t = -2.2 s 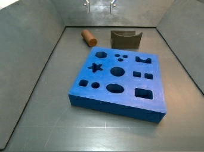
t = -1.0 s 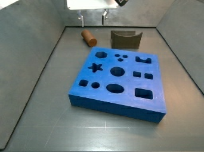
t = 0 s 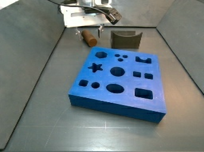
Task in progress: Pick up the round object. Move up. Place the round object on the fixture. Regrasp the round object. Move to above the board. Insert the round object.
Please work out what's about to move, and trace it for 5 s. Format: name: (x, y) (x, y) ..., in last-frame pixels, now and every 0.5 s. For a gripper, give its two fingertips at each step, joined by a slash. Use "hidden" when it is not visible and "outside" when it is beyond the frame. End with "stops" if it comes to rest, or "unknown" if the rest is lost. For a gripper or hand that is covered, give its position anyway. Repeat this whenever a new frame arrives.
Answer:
brown cylinder: (89, 38) (90, 38) (90, 38) (90, 35) (91, 29) (90, 20) (90, 12) (95, 11) (100, 9) (107, 8) (120, 7)
gripper: (99, 38)/(82, 40) (93, 39)/(86, 40) (94, 38)/(87, 39) (94, 36)/(87, 38) (94, 31)/(87, 32) (94, 22)/(86, 23) (94, 12)/(85, 13) (95, 2)/(85, 3) (103, 6)/(92, 6) (116, 10)/(103, 10) (127, 11)/(114, 11)

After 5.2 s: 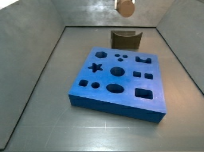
brown cylinder: (125, 7) (127, 4) (127, 2) (127, 11) (127, 21) (126, 29) (126, 30) stops
gripper: (131, 9)/(118, 10) (132, 6)/(121, 6) (133, 3)/(123, 3) (132, 7)/(122, 7) (130, 24)/(122, 24) (130, 33)/(122, 33) (136, 32)/(118, 32) (139, 19)/(120, 19) (142, 8)/(121, 7) (146, 0)/outside (147, 2)/outside

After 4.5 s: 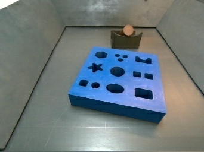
gripper: (146, 0)/outside (147, 2)/outside (146, 2)/outside (145, 2)/outside (144, 2)/outside (144, 1)/outside outside outside outside outside (137, 13)/(117, 12)

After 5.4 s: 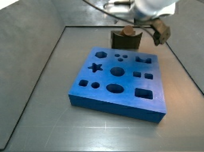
brown cylinder: (127, 31) (127, 31) (126, 31) (123, 27) (118, 14) (112, 0) hidden hidden (105, 4) (100, 19) (98, 26)
gripper: (135, 23)/(116, 23) (135, 31)/(116, 32) (135, 31)/(116, 32) (126, 26)/(118, 25) (122, 10)/(113, 10) outside outside outside outside (108, 15)/(92, 14) (108, 19)/(91, 18)

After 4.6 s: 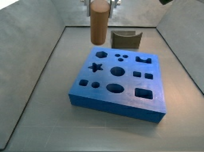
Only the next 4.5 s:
brown cylinder: (99, 22) (98, 27) (108, 34) (117, 40) (123, 45) (123, 50) (117, 55) (119, 58) (122, 62) (124, 65)
blue board with shaped holes: (118, 81) (118, 81) (118, 81) (118, 81) (118, 81) (118, 81) (118, 81) (119, 81) (121, 81) (123, 82)
gripper: (108, 17)/(92, 16) (108, 19)/(91, 18) (110, 21)/(94, 20) (125, 32)/(111, 32) (138, 39)/(124, 39) (128, 40)/(114, 40) (126, 48)/(111, 47) (126, 49)/(112, 48) (134, 51)/(120, 51) (132, 63)/(119, 62)

